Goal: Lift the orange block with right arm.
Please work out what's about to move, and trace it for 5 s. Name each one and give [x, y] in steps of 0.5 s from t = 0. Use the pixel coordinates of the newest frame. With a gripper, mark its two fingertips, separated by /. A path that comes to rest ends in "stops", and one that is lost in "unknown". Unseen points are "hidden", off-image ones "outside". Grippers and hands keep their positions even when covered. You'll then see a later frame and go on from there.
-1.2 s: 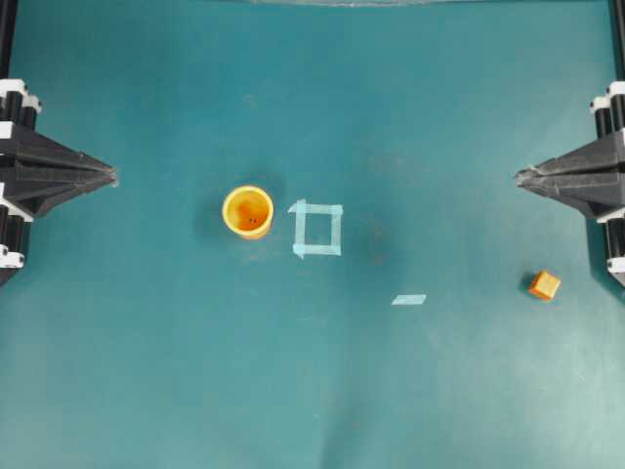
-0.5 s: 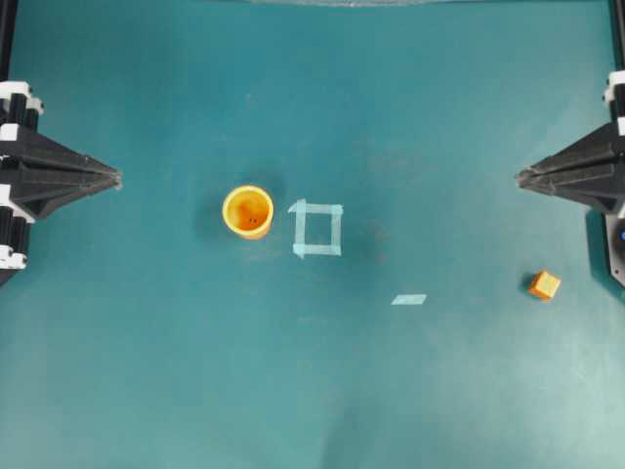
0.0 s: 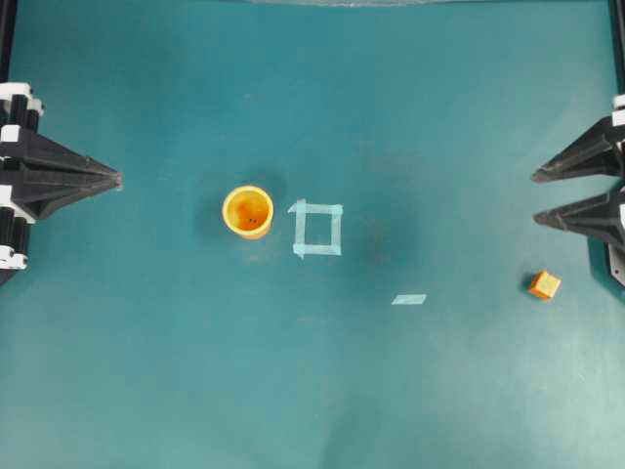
orange block: [544, 285] [544, 285] [544, 285] [544, 285] [544, 285] [544, 285] [544, 285] [545, 285] [550, 280] [568, 272] [585, 265]
right gripper: [532, 177]/[534, 218] [547, 209]/[540, 244] [539, 251]/[530, 286] [549, 262]/[537, 297] [558, 268]/[544, 302] [554, 271]/[541, 299] [550, 273]/[538, 297] [550, 273]/[538, 296] [556, 268]/[543, 292] [575, 260]/[560, 286] [592, 253]/[576, 280]

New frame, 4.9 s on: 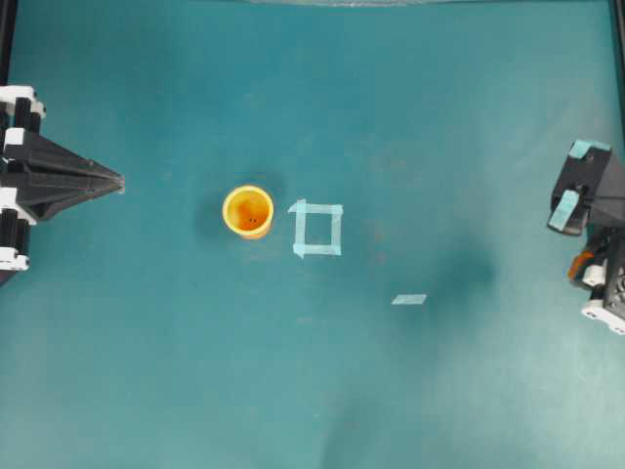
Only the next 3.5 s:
orange block: [583, 266] [593, 262] [602, 259] [605, 258] stops
right gripper: [590, 254]/[574, 280] [599, 250]/[584, 278] [607, 246]/[593, 276] [611, 244]/[597, 275] stops

